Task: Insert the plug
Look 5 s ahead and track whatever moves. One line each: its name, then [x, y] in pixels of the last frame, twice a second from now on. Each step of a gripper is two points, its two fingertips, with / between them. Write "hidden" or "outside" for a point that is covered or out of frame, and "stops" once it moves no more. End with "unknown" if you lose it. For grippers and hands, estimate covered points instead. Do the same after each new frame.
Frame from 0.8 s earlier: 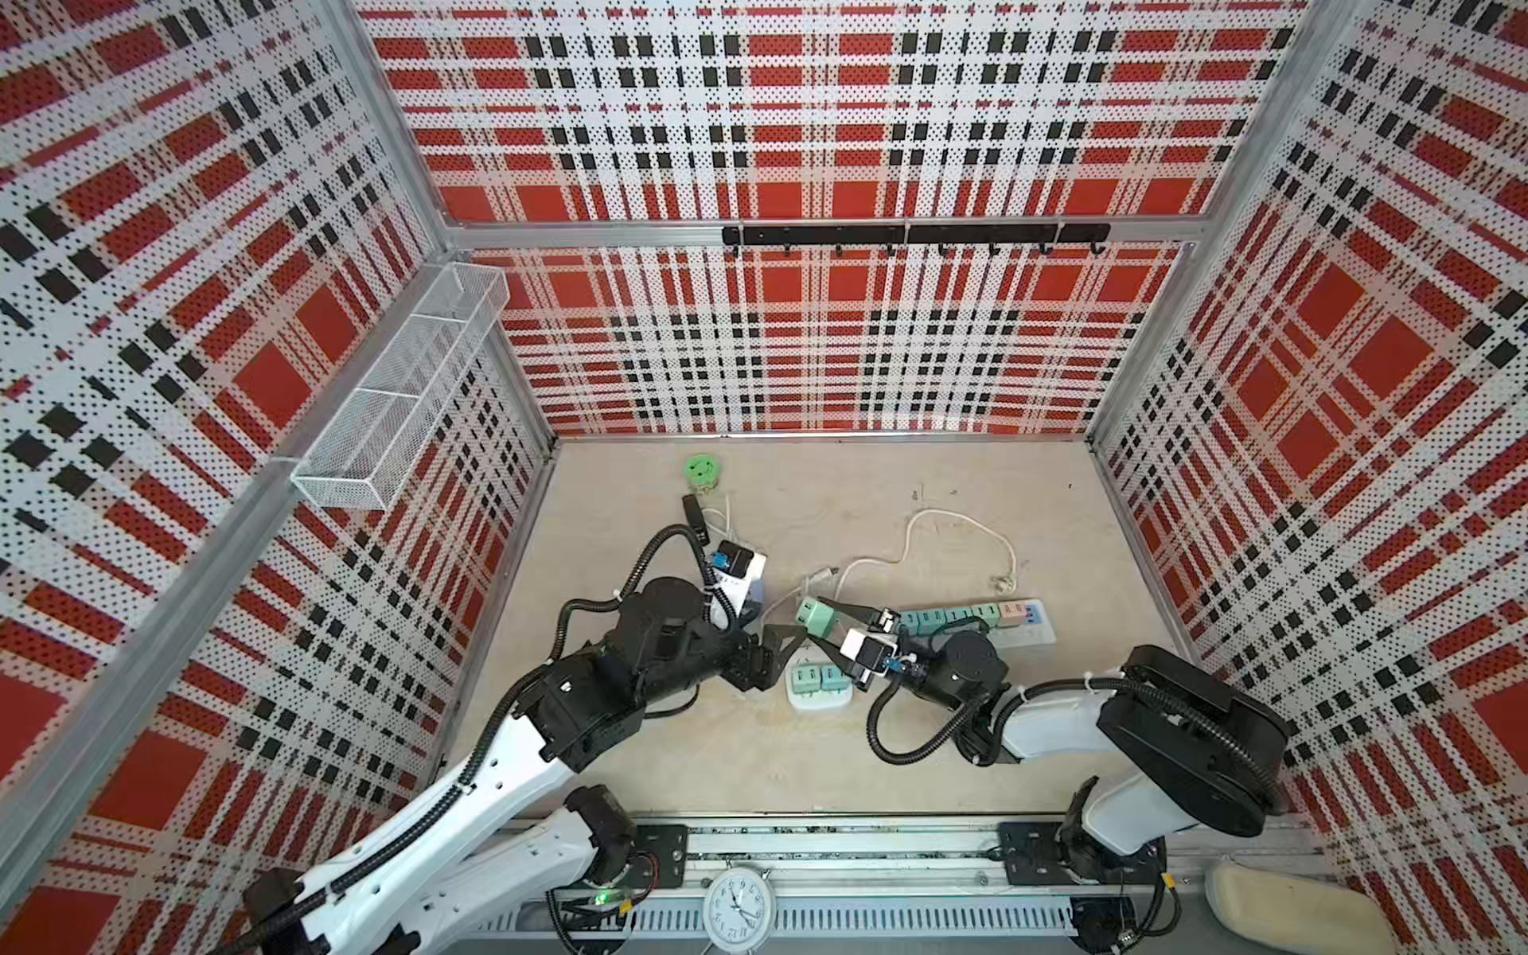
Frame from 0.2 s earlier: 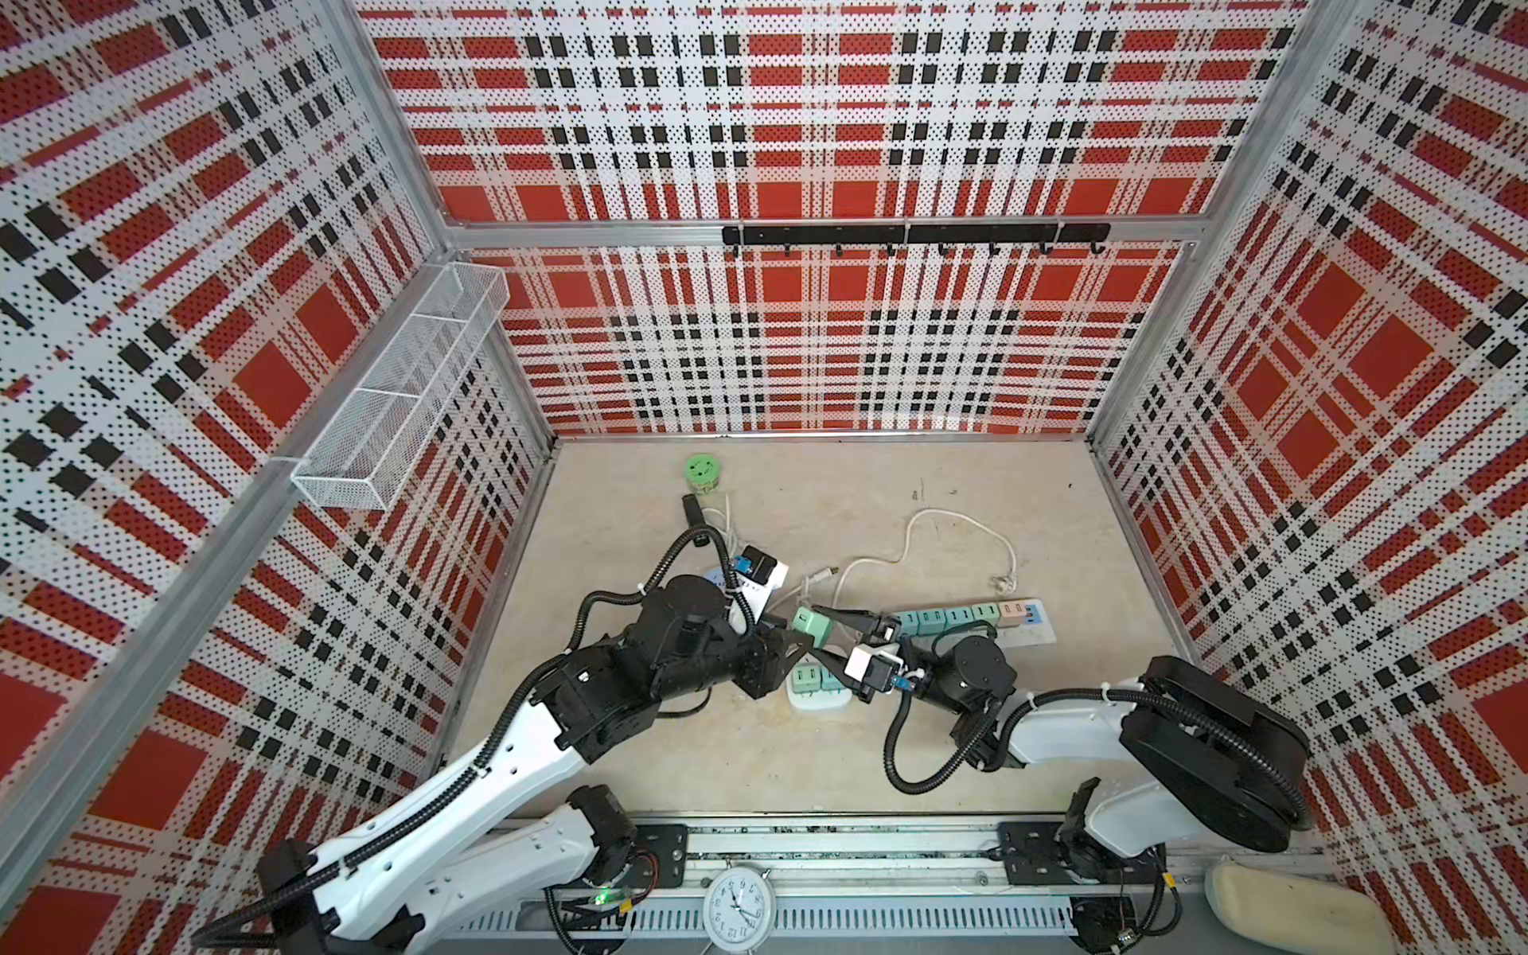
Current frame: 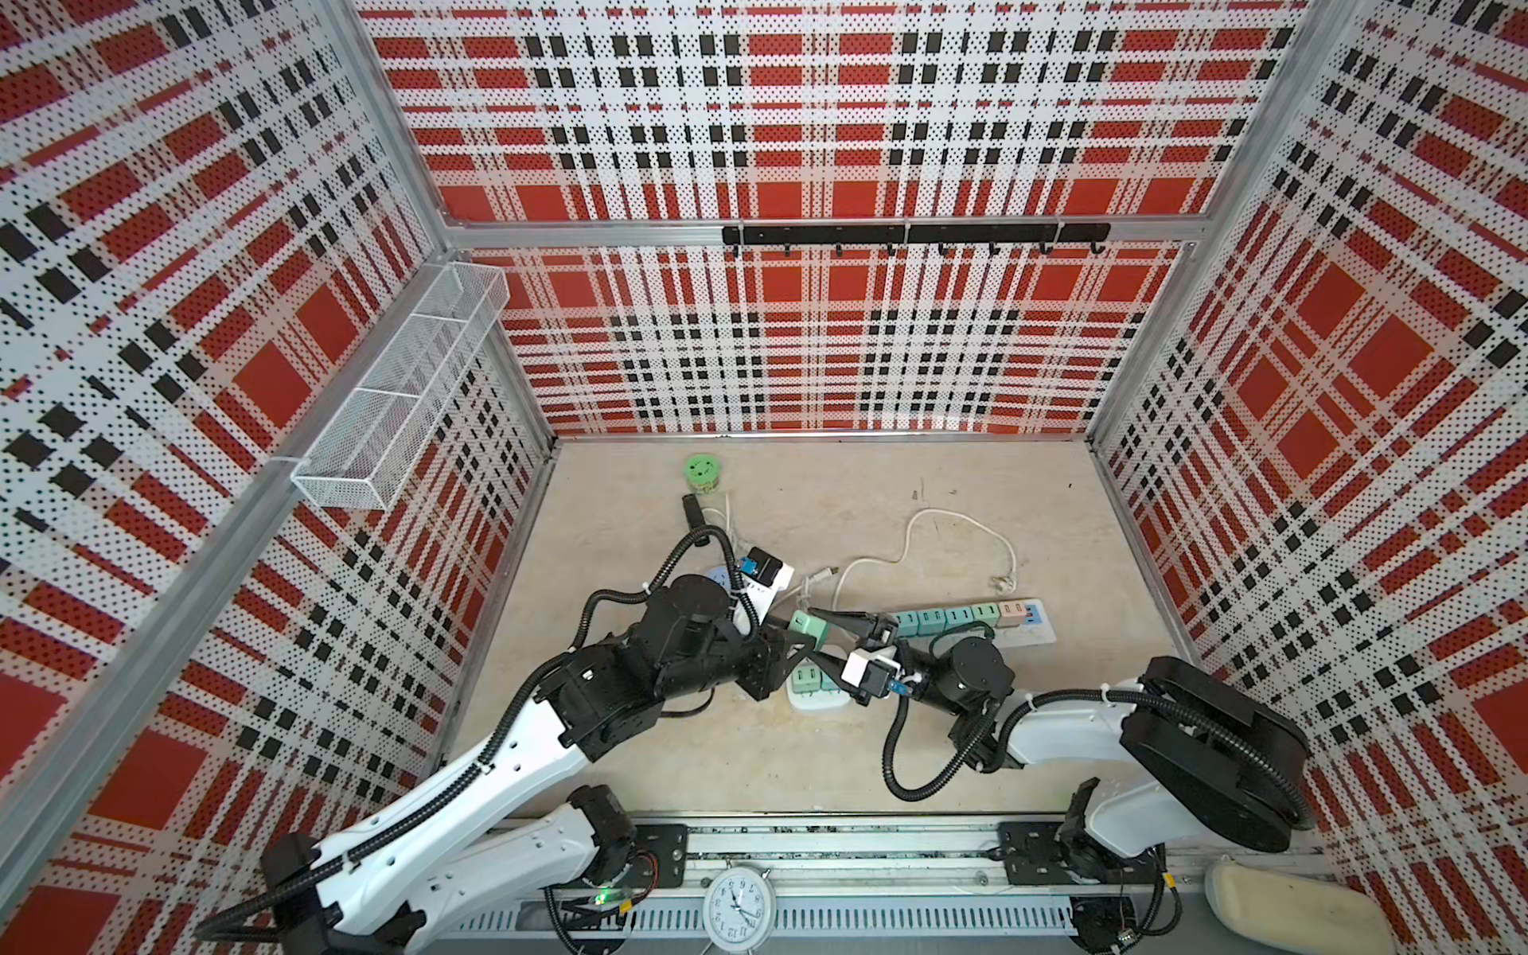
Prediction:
green plug: [807, 626] [807, 626] [808, 608] hidden hidden [747, 578] stops
left gripper: [797, 621]/[812, 637] [797, 621]/[812, 637] [799, 604]/[815, 620] [764, 585]/[776, 603] [737, 582]/[745, 599] stops
right gripper: [807, 611]/[797, 640] [807, 611]/[797, 640] [818, 598]/[793, 657] [888, 567]/[839, 636] [953, 559]/[906, 588] [969, 563]/[926, 571] stops

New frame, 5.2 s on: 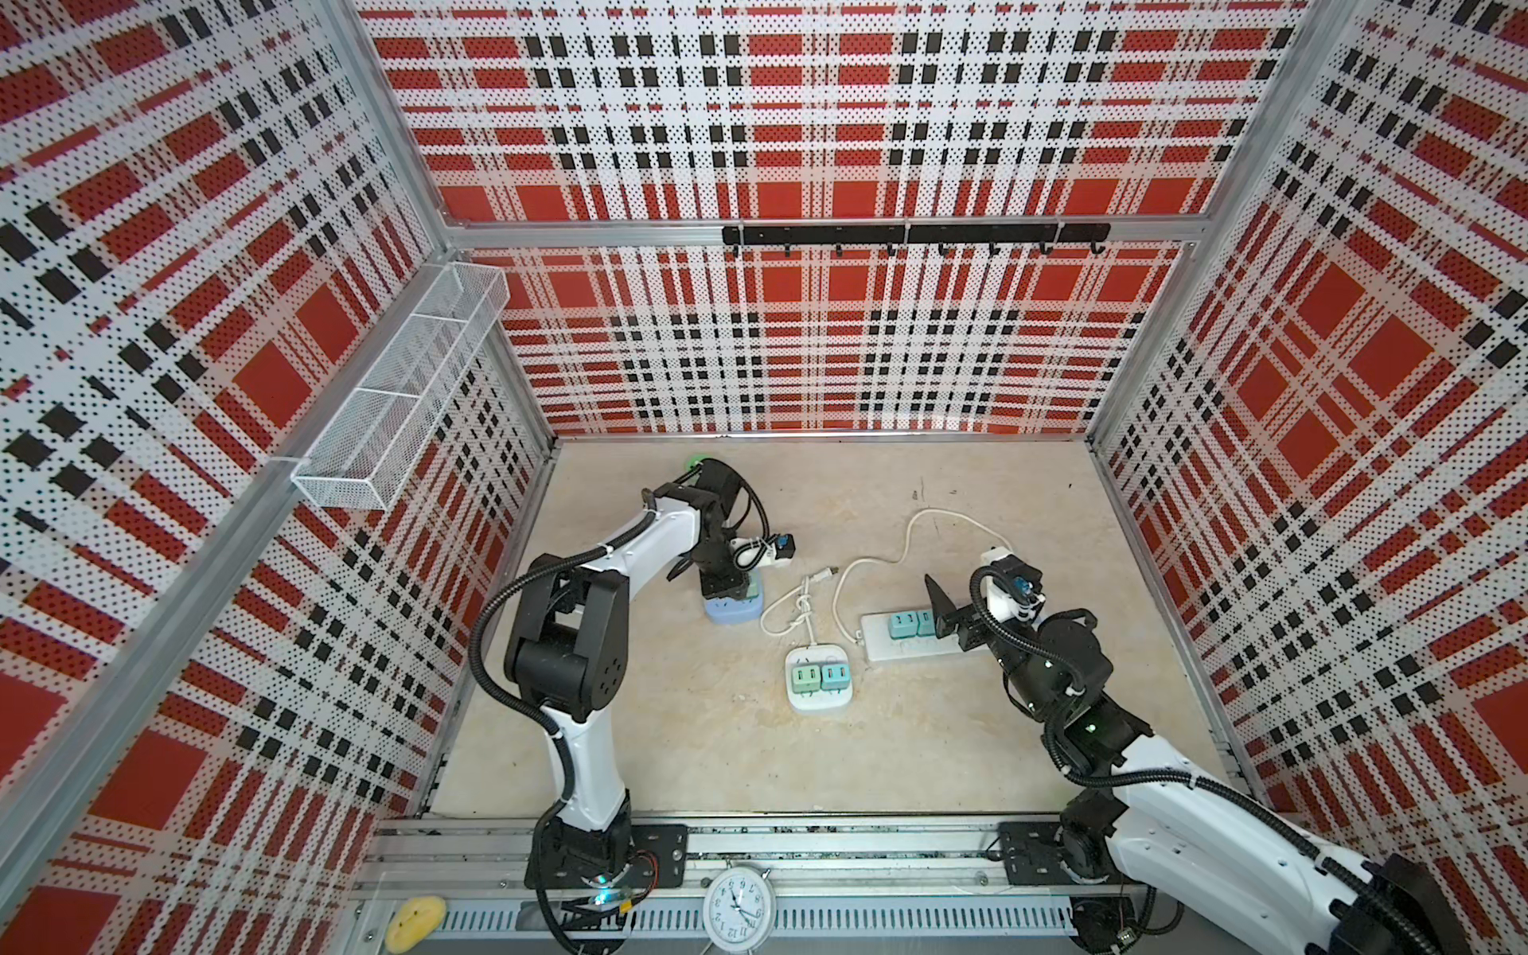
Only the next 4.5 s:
left gripper: [740, 578]/[745, 592] [742, 571]/[747, 609] [715, 512]/[747, 520] [650, 568]/[683, 562] [635, 604]/[668, 602] [666, 554]/[695, 549] [637, 563]/[668, 559] [649, 556]/[685, 552] stops
right gripper: [969, 566]/[924, 573] [969, 566]/[922, 573] [965, 532]/[932, 522] [1078, 505]/[1051, 532] [1077, 542]/[1050, 573] [1029, 530]/[1008, 563] [1027, 544]/[998, 559] stops

